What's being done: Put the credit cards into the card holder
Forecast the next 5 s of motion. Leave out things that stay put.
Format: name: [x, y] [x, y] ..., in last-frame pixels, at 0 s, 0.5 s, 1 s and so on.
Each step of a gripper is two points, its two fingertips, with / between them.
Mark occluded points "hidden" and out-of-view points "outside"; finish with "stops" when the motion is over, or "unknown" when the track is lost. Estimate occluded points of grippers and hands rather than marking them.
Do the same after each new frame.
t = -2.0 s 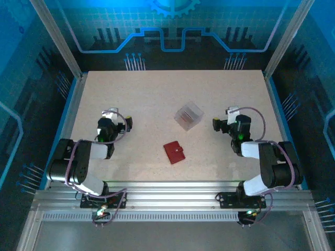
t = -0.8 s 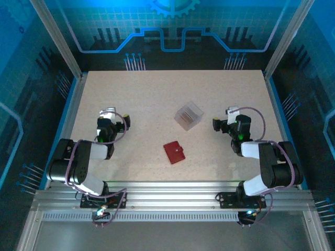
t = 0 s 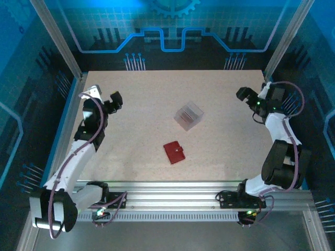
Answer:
robot's left gripper: [96, 100]/[115, 93] [130, 120]/[147, 116] [156, 150]/[164, 148] [164, 151]/[168, 150] [164, 151]/[168, 149] [162, 152]/[166, 151] [163, 152]/[166, 151] [163, 152]/[166, 151] [163, 152]/[167, 151] [166, 151]/[170, 150] [170, 150]/[174, 149]
robot's right gripper: [238, 92]/[250, 102] [213, 98]/[228, 104] [186, 139]/[197, 136] [180, 152]/[185, 149] [175, 152]/[180, 149] [173, 151]/[179, 148] [173, 152]/[180, 148] [176, 150]/[178, 149] [181, 147]/[182, 146] [191, 148]/[197, 147] [182, 142]/[185, 141]

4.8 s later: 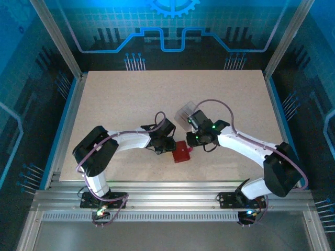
red leather card holder: [181, 152] [181, 152] [181, 152] [181, 152] [182, 150] [190, 146] [186, 147] stops
robot's left gripper: [170, 150]/[173, 149] [170, 150]/[173, 149] [170, 150]/[173, 149] [170, 150]/[173, 149] [171, 150]/[174, 149] [165, 147]/[169, 145] [156, 152]/[160, 150] [154, 151]/[158, 149] [158, 149]/[161, 147] [171, 146]/[171, 146] [171, 148]/[171, 148]
robot's right gripper: [190, 141]/[193, 141] [183, 145]/[186, 145] [183, 148]/[188, 148] [183, 146]/[186, 146] [182, 146]/[183, 146] [185, 141]/[186, 141] [172, 147]/[175, 146] [171, 150]/[178, 149] [171, 149]/[176, 149] [175, 149]/[175, 149] [175, 149]/[176, 149]

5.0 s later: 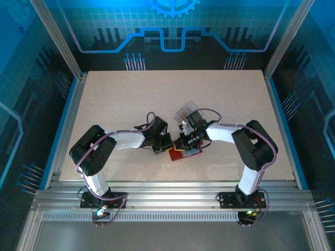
robot's left gripper: [171, 148]/[171, 148] [171, 148]/[171, 148] [169, 148]/[169, 148] [168, 148]/[168, 148] [168, 148]/[168, 148] [168, 148]/[168, 148] [170, 148]/[170, 148] [166, 149]/[167, 148] [158, 148]/[162, 146] [155, 149]/[163, 146] [163, 151]/[170, 149]
robot's right gripper: [175, 149]/[176, 149] [181, 138]/[184, 138] [184, 143]/[190, 141] [186, 143]/[191, 140] [185, 143]/[189, 141] [185, 142]/[185, 142] [174, 143]/[178, 142] [169, 145]/[175, 145] [163, 144]/[170, 144] [166, 135]/[171, 134] [182, 121]/[186, 119]

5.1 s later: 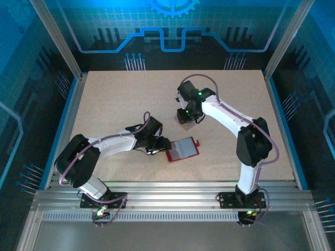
red credit card: hidden [187, 118] [187, 118] [187, 118] [186, 118] [185, 118] [184, 118] [184, 123] [184, 133] [183, 137] [182, 141]
robot's right gripper: [182, 121]/[187, 119] [179, 118]/[184, 115] [181, 120]/[185, 117] [182, 120]/[185, 118] [182, 117]/[183, 116] [183, 117]/[183, 116] [181, 111]/[181, 111] [186, 124]/[187, 124] [186, 133]/[186, 133] [186, 141]/[186, 141] [185, 140]/[185, 140]

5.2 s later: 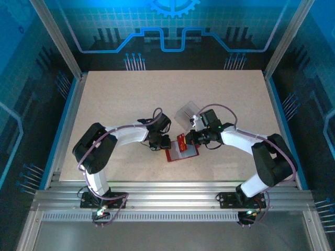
red credit card: [182, 143] [182, 143] [182, 144] [181, 144] [182, 148] [179, 149] [177, 151] [174, 152] stops
robot's right gripper: [185, 141]/[185, 141] [187, 141]/[187, 141] [185, 142]/[185, 142] [184, 143]/[185, 143] [185, 146]/[185, 146] [184, 148]/[184, 149] [181, 150]/[181, 150] [178, 151]/[179, 151] [178, 151]/[179, 152] [176, 152]/[180, 153] [174, 149]/[181, 150]

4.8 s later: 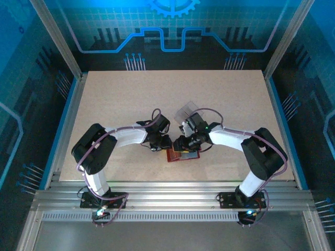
robot's left gripper: [166, 149]/[170, 149] [166, 149]/[170, 149] [167, 150]/[171, 149] [169, 147]/[173, 146] [169, 151]/[172, 150] [168, 153]/[171, 153] [168, 153]/[171, 153] [168, 153]/[172, 153] [169, 153]/[172, 152] [167, 153]/[171, 152] [161, 155]/[165, 154]
robot's right gripper: [174, 150]/[180, 151] [175, 150]/[182, 150] [174, 148]/[183, 147] [185, 142]/[192, 141] [186, 140]/[191, 139] [189, 144]/[194, 142] [189, 145]/[192, 144] [187, 142]/[187, 142] [178, 144]/[181, 143] [173, 145]/[177, 144] [167, 145]/[173, 144]

